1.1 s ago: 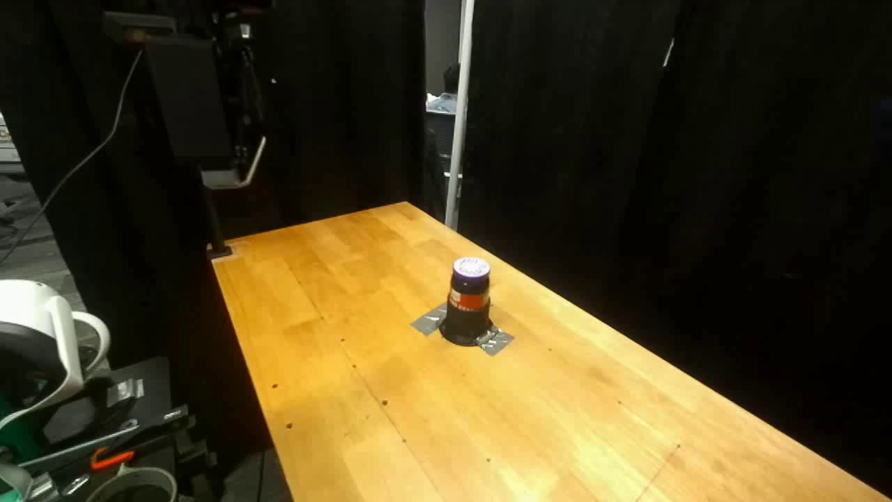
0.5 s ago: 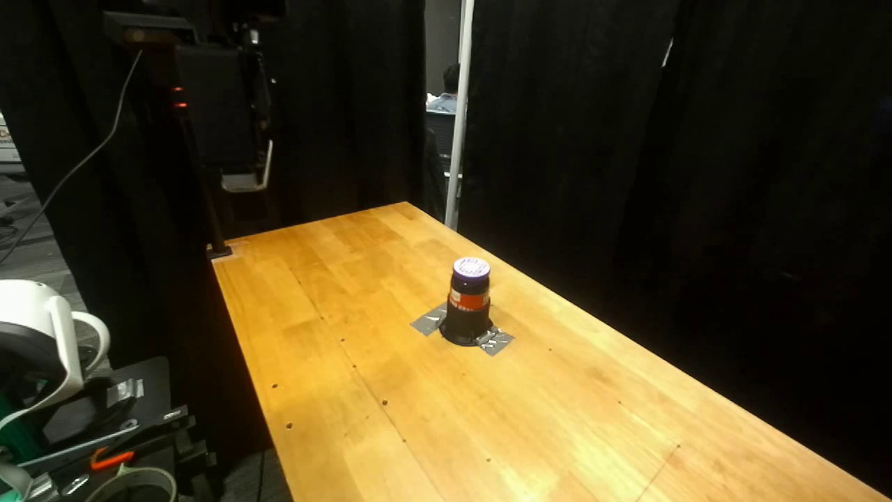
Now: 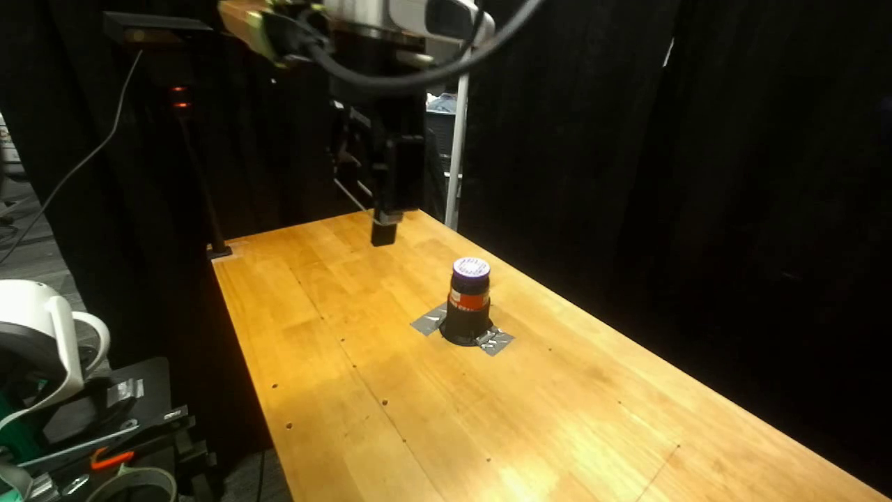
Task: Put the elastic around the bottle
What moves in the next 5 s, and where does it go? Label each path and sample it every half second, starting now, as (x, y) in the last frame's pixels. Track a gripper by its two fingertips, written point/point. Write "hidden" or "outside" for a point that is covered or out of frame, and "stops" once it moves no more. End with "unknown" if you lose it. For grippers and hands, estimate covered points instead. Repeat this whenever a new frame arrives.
thin rubber band: (355, 199) (456, 235) (471, 248) (480, 259) (484, 270) (477, 279) (470, 288) stops
gripper: (382, 244)/(347, 205) (480, 268)/(433, 238) (507, 278)/(466, 253) (512, 277)/(473, 253) (502, 289)/(464, 264) (490, 300)/(450, 276) (489, 309)/(444, 289) (491, 315)/(449, 298) (481, 320)/(465, 314) (449, 326)/(443, 325) (440, 309)/(433, 307)

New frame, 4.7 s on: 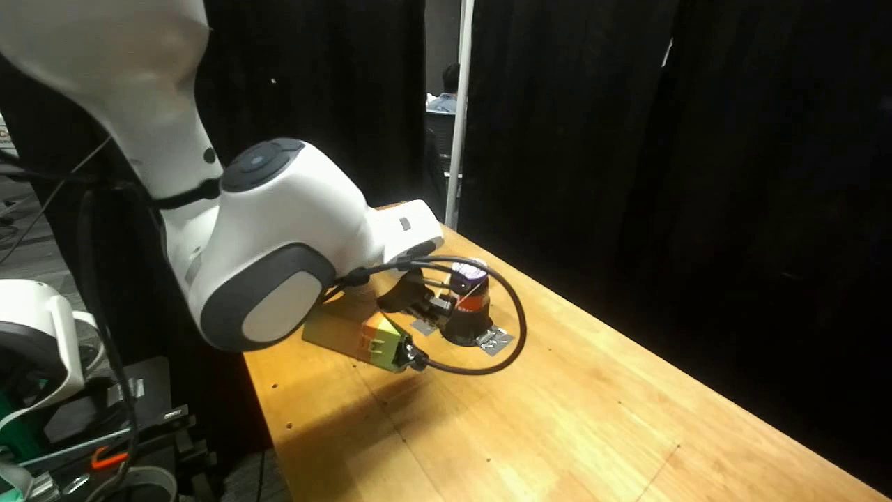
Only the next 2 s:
gripper: (440, 321)/(433, 319) (443, 301)/(437, 300) (442, 291)/(436, 290) (456, 314)/(431, 309) (478, 372)/(424, 349)

